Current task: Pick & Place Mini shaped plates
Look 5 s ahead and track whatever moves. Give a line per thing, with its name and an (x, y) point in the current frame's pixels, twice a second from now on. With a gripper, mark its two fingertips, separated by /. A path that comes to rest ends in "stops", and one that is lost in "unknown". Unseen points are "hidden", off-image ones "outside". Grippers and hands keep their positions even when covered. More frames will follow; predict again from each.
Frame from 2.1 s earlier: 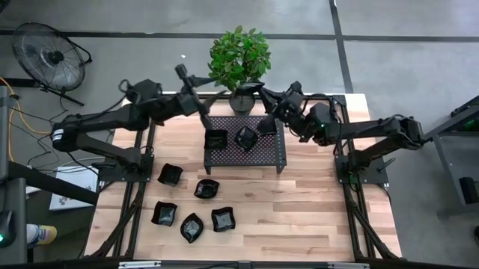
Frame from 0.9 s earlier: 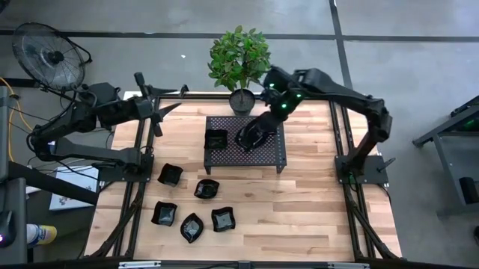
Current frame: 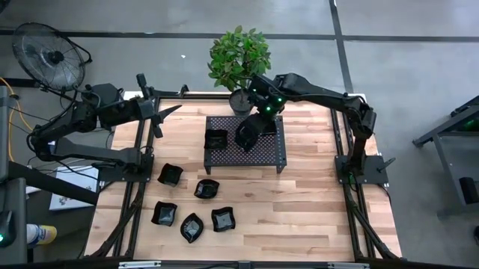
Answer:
robot's left gripper: (178, 93)/(181, 105) (178, 94)/(181, 106) (178, 94)/(181, 106) (178, 94)/(181, 105) (178, 95)/(181, 107) (175, 103)/(178, 114) (175, 117)/(179, 125) (178, 137)/(182, 145) (170, 157)/(176, 161) (164, 162)/(170, 167) (162, 165)/(168, 170)
robot's right gripper: (255, 128)/(255, 128) (254, 129)/(254, 129) (253, 132)/(253, 131) (252, 132)/(254, 130) (251, 130)/(255, 125) (265, 115)/(269, 109) (290, 105)/(294, 98) (305, 107)/(308, 99) (313, 115)/(316, 107) (309, 128)/(311, 121) (309, 127)/(311, 121)

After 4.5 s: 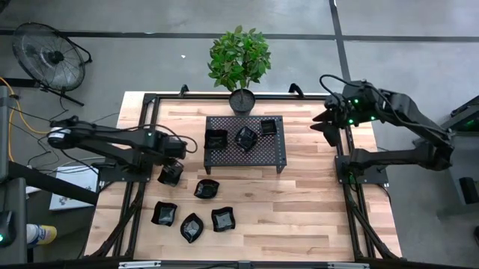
black square mini plate: (170, 175) (171, 176) (173, 176) (173, 176) (175, 179) (179, 168) (195, 153) (213, 142) (218, 137) (221, 134) (221, 134)
robot's left gripper: (164, 162)/(170, 167) (162, 165)/(168, 170) (163, 167)/(170, 172) (164, 170)/(169, 174) (171, 170)/(171, 171) (173, 161)/(173, 161) (182, 142)/(182, 142) (209, 124)/(209, 124) (218, 126)/(218, 126) (209, 130)/(209, 130) (209, 131)/(209, 131)

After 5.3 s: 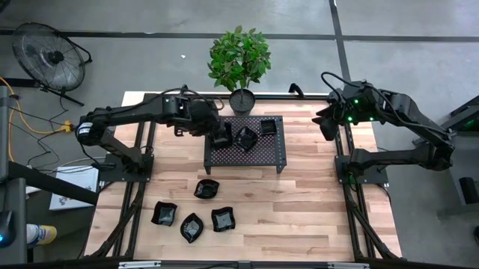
robot's left gripper: (209, 131)/(209, 131) (209, 128)/(212, 128) (207, 124)/(210, 124) (214, 126)/(217, 126) (217, 112)/(219, 113) (217, 115)/(219, 117) (216, 113)/(219, 115) (205, 117)/(207, 119) (190, 150)/(193, 153) (184, 193)/(186, 195) (178, 209)/(181, 211)
robot's right gripper: (311, 120)/(315, 115) (314, 121)/(318, 115) (315, 122)/(319, 116) (317, 125)/(321, 120) stops

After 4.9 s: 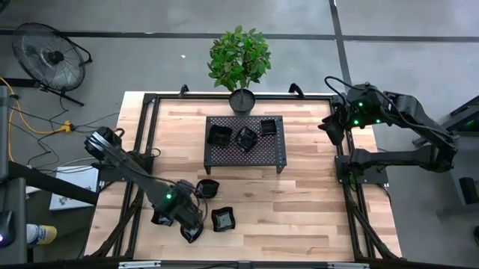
black square mini plate: (164, 214) (164, 214) (164, 214) (164, 214) (164, 214) (165, 213) (168, 211) (182, 198) (208, 161) (220, 132) (220, 129)
robot's left gripper: (179, 207)/(181, 209) (178, 213)/(181, 215) (172, 208)/(175, 210) (173, 208)/(176, 210) (174, 210)/(177, 211) (176, 211)/(176, 211) (181, 206)/(181, 206) (205, 184)/(205, 184) (217, 152)/(217, 152) (225, 136)/(225, 136) (223, 136)/(223, 136)

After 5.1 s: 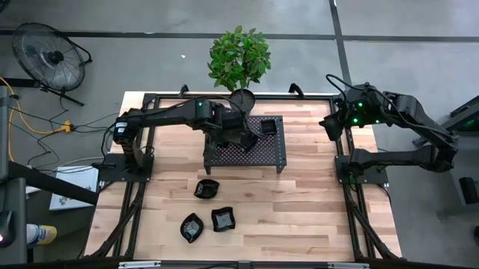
robot's left gripper: (223, 138)/(223, 138) (223, 141)/(223, 141) (223, 141)/(223, 141) (222, 141)/(222, 141) (224, 143)/(224, 143) (224, 143)/(223, 143) (225, 141)/(222, 147) (223, 139)/(221, 146) (221, 162)/(219, 169) (210, 188)/(211, 197) (204, 208)/(206, 215)

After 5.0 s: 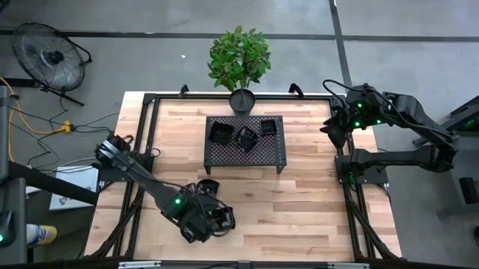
black leaf-shaped mini plate: (207, 189) (207, 189) (207, 189) (207, 189) (207, 190) (207, 194) (212, 195) (228, 182) (241, 151) (256, 131) (257, 125)
robot's left gripper: (204, 208)/(206, 215) (187, 196)/(190, 200) (193, 186)/(197, 189) (196, 189)/(200, 193) (196, 190)/(198, 192) (197, 193)/(197, 193) (196, 196)/(196, 196) (218, 178)/(218, 178) (226, 147)/(226, 147) (248, 136)/(248, 136) (248, 132)/(248, 132)

